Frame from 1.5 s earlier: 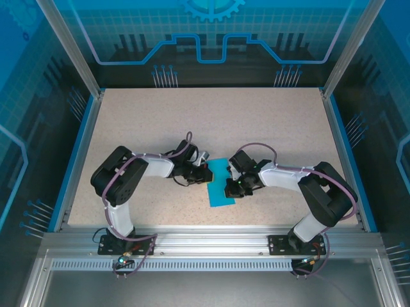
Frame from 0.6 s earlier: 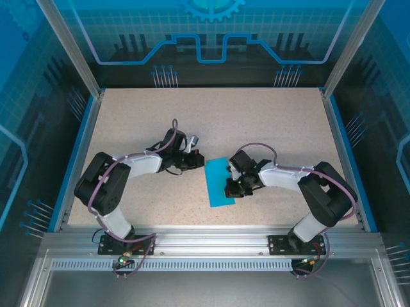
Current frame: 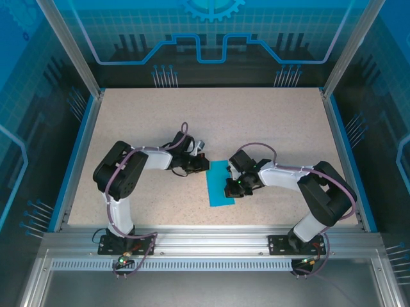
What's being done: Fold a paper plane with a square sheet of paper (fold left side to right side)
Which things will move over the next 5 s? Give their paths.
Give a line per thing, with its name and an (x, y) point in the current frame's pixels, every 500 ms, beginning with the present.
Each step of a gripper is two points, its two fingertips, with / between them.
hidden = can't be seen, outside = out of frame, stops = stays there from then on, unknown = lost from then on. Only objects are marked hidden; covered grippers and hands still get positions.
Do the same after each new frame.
robot's left gripper: (209, 168)/(209, 168) (209, 161)/(209, 161) (204, 151)/(206, 151) (208, 168)/(210, 168) (211, 178)/(213, 178) stops
robot's right gripper: (228, 197)/(228, 197) (227, 196)/(227, 196) (225, 195)/(225, 195) (224, 186)/(231, 187) (227, 182)/(241, 183) (224, 181)/(242, 186) (223, 189)/(237, 193) (222, 190)/(234, 194) stops

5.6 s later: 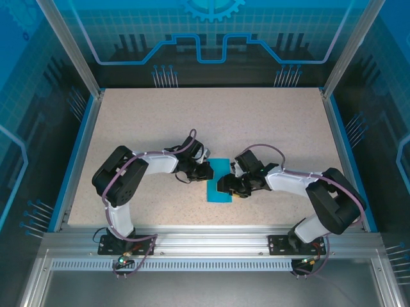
robot's left gripper: (211, 179)/(212, 179) (211, 179)/(212, 179) (211, 179)/(212, 179) (210, 179)/(212, 179) (207, 171)/(215, 171) (200, 178)/(210, 182) (218, 192)/(229, 205) (220, 190)/(232, 205) (223, 192)/(227, 197) (222, 193)/(222, 193) (221, 191)/(221, 191)
robot's right gripper: (218, 190)/(229, 193) (217, 189)/(228, 192) (218, 190)/(229, 195) (220, 185)/(230, 190) (221, 181)/(229, 186) (222, 173)/(226, 176) (223, 173)/(225, 174) (223, 174)/(225, 175) (224, 176)/(226, 177) (224, 174)/(228, 176) (233, 170)/(240, 171)

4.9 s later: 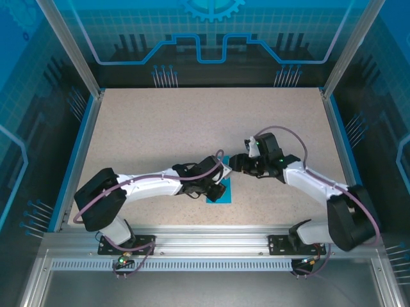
robot's left gripper: (221, 192)/(221, 192) (220, 190)/(220, 191) (217, 188)/(217, 188) (214, 186)/(215, 186) stops
robot's right gripper: (229, 165)/(237, 167) (235, 196)/(235, 196) (224, 200)/(224, 200) stops

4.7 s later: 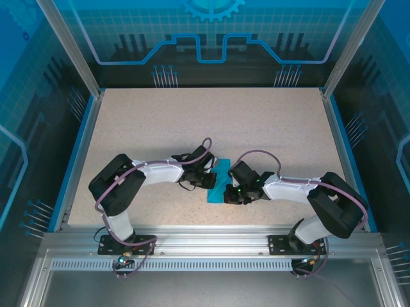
robot's left gripper: (212, 185)/(213, 185) (212, 185)/(213, 185) (213, 185)/(213, 185) (213, 185)/(214, 185) (214, 185)/(215, 185) (210, 184)/(214, 185) (212, 188)/(216, 189) (217, 199)/(220, 199) (216, 199)/(219, 200) (214, 202)/(217, 202) (211, 200)/(214, 201)
robot's right gripper: (226, 200)/(226, 200) (226, 196)/(226, 196) (221, 183)/(221, 183) (219, 183)/(219, 183) (221, 185)/(221, 185) stops

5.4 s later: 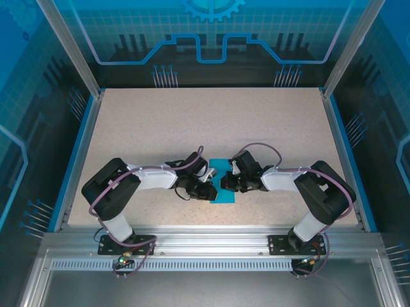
robot's left gripper: (213, 199)/(216, 199) (212, 200)/(214, 200) (213, 200)/(213, 200) (213, 200)/(213, 200) (213, 199)/(213, 199) (214, 198)/(214, 198) (214, 198)/(214, 198) (214, 198)/(214, 198) (219, 191)/(220, 191) (220, 194)/(220, 194) (215, 197)/(216, 197)
robot's right gripper: (222, 186)/(222, 186) (221, 185)/(221, 185) (220, 191)/(220, 191) (221, 192)/(221, 192) (225, 187)/(225, 187) (232, 182)/(232, 182) (238, 176)/(238, 176) (228, 181)/(228, 181) (229, 184)/(229, 184) stops

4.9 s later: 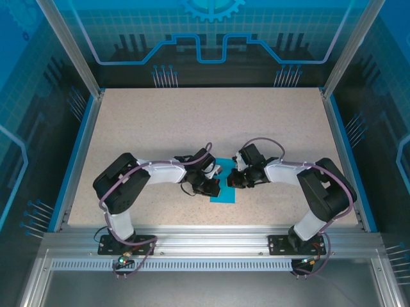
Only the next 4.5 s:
folded blue paper: (223, 180) (223, 180) (224, 180) (224, 180) (224, 180) (224, 177) (225, 168) (228, 152) (223, 139) (219, 137)
robot's left gripper: (217, 196)/(217, 196) (207, 203)/(207, 203) (205, 186)/(214, 187) (214, 182)/(219, 182) (214, 180)/(215, 180) (213, 180)/(215, 180) (205, 176)/(213, 176) (189, 159)/(202, 155) (204, 152)/(210, 152) (210, 150)/(214, 150)
robot's right gripper: (229, 185)/(229, 185) (229, 184)/(229, 184) (232, 173)/(240, 173) (236, 180)/(250, 181) (231, 184)/(244, 186) (221, 182)/(230, 185) (220, 181)/(220, 181) (228, 156)/(228, 156) (223, 144)/(223, 144) (218, 146)/(218, 146)

